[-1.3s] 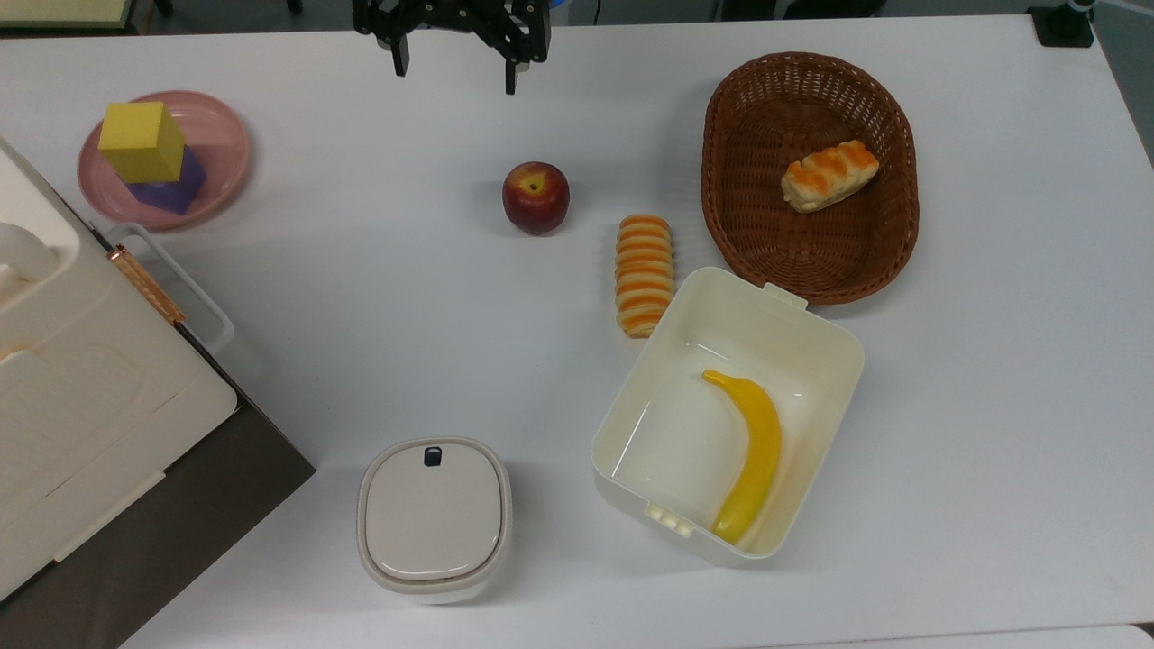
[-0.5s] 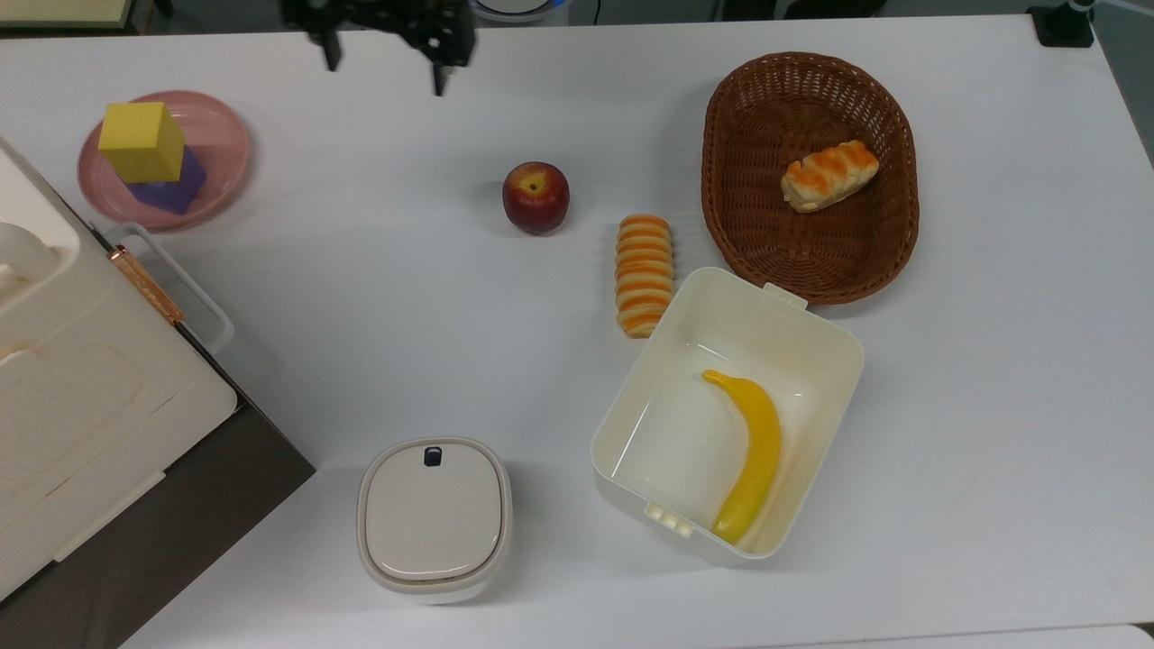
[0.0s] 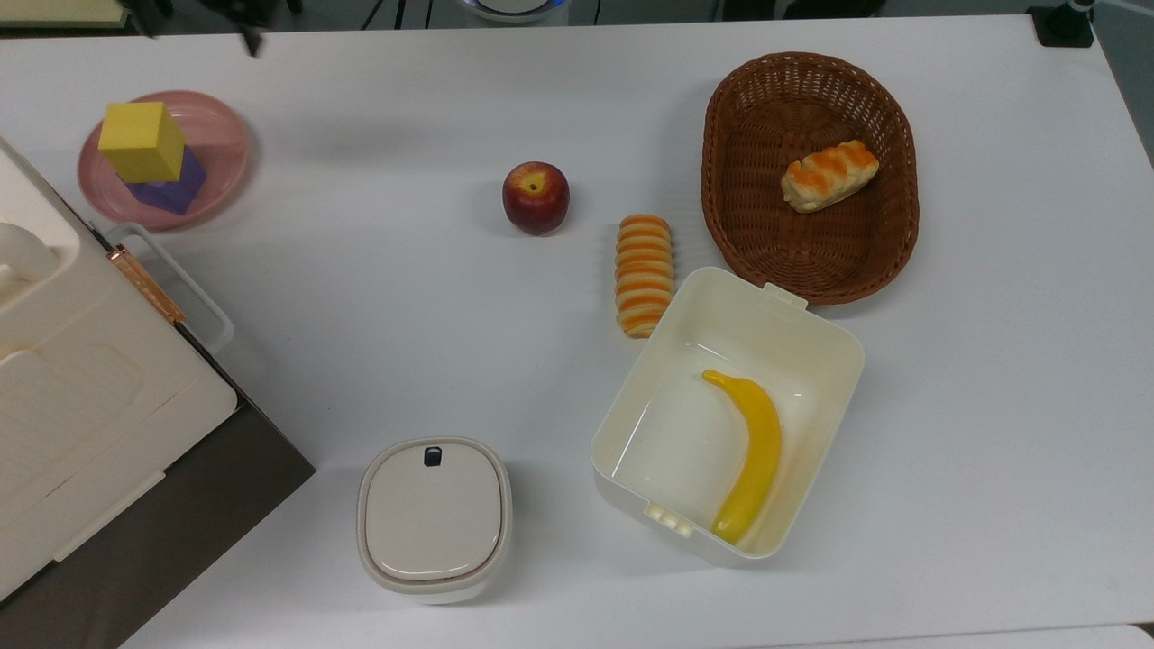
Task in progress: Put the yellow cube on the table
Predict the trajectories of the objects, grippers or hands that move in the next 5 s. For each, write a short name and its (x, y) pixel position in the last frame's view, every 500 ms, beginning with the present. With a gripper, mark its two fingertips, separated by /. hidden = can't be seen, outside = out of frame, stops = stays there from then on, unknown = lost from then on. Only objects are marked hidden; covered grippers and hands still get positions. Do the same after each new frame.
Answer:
yellow cube: (142, 142) (142, 142) (142, 142) (142, 142) (136, 141) (177, 164) (311, 213) (435, 256) (460, 266) (442, 258) (442, 258)
gripper: (156, 32)/(250, 50) (43, 42)/(131, 56) (82, 108)/(161, 118) (94, 118)/(173, 124) (119, 131)/(165, 134) (129, 135)/(177, 140) (275, 195)/(324, 203) (447, 232)/(498, 241) (429, 228)/(511, 242) (374, 190)/(464, 210) (379, 114)/(475, 134)

